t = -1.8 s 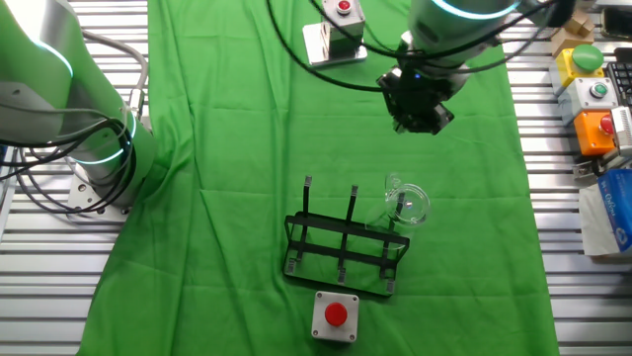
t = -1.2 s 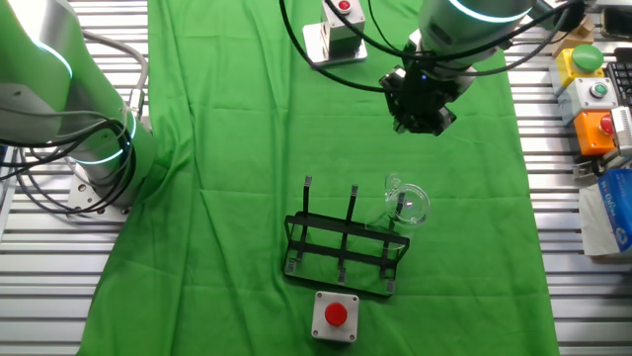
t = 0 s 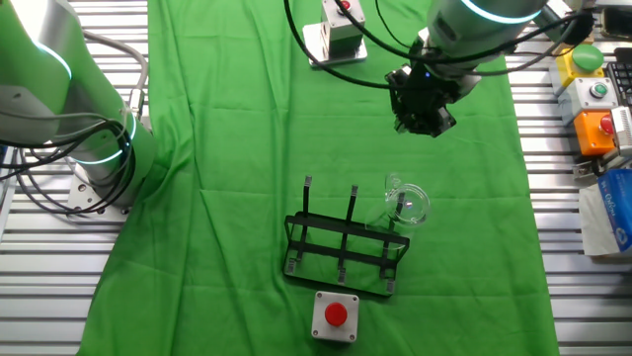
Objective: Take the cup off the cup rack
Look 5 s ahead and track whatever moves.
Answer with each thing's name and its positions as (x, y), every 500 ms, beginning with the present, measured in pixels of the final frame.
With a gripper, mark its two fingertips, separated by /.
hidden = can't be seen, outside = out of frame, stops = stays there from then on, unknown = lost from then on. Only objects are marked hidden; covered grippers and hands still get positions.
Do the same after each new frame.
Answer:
gripper: (402, 128)/(402, 128) (401, 128)/(401, 128) (402, 128)/(402, 128) (401, 128)/(401, 128) (400, 134)/(403, 137) (398, 153)/(411, 162) (402, 167)/(436, 178) (397, 193)/(459, 203) (397, 201)/(457, 212) (394, 200)/(454, 214) (384, 200)/(443, 214)

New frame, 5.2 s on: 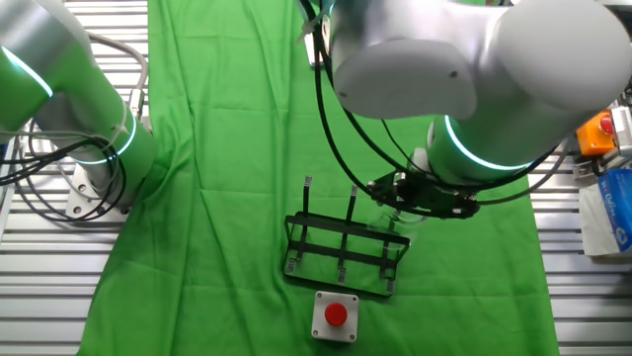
clear plastic cup with handle: (399, 213) (399, 213) (398, 211) (397, 210) (398, 210) (402, 211) (412, 208) (422, 197) (426, 181) (430, 166) (434, 151)
gripper: (384, 202)/(443, 215) (380, 201)/(439, 214) (382, 202)/(440, 216) (383, 200)/(440, 214) (382, 199)/(433, 214) (388, 200)/(428, 213) (401, 194)/(444, 207) (412, 180)/(457, 196) (416, 156)/(461, 176) (431, 132)/(476, 156) (440, 119)/(482, 145)

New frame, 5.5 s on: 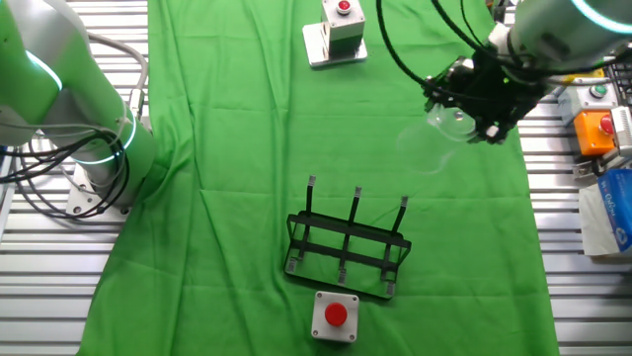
clear plastic cup with handle: (437, 136) (419, 133) (401, 132) (394, 132) (393, 132) (393, 135) (392, 140) (391, 142) (390, 145) stops
gripper: (431, 110)/(467, 138) (411, 114)/(442, 142) (394, 115)/(423, 142) (391, 112)/(416, 141) (390, 111)/(415, 141) (391, 114)/(416, 144) (392, 121)/(417, 150) (391, 121)/(418, 150) (386, 114)/(422, 154) stops

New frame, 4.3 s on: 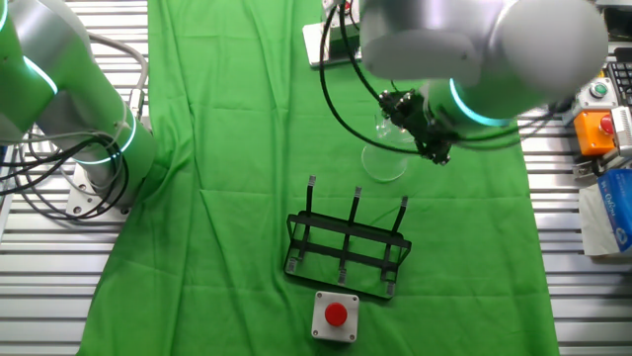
gripper: (388, 113)/(424, 153) (384, 112)/(423, 151) (387, 117)/(431, 154) (407, 137)/(445, 163) (410, 140)/(448, 165) (410, 130)/(454, 164) (408, 127)/(454, 159) (411, 131)/(453, 160) (425, 135)/(463, 159) (434, 146)/(475, 166) (437, 145)/(479, 164)

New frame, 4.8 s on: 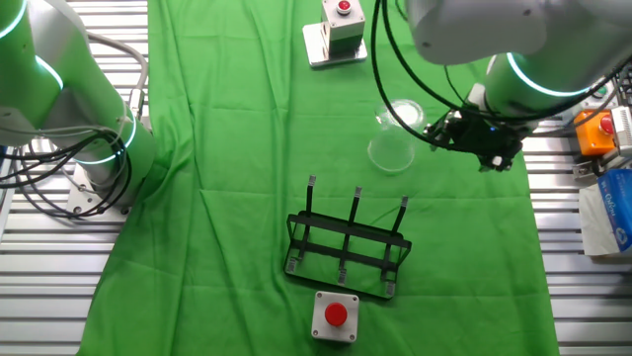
clear plastic cup with handle: (397, 136) (398, 140) (398, 140) (398, 140) (398, 140) (398, 140) (398, 140) (399, 139) (402, 134) (406, 129) (407, 126)
gripper: (438, 147)/(480, 166) (437, 141)/(479, 163) (420, 121)/(465, 157) (407, 111)/(446, 151) (403, 107)/(435, 151) (393, 104)/(420, 150) (392, 108)/(419, 148) (394, 112)/(415, 146) (403, 107)/(416, 144) (410, 102)/(420, 141) (413, 100)/(418, 140)

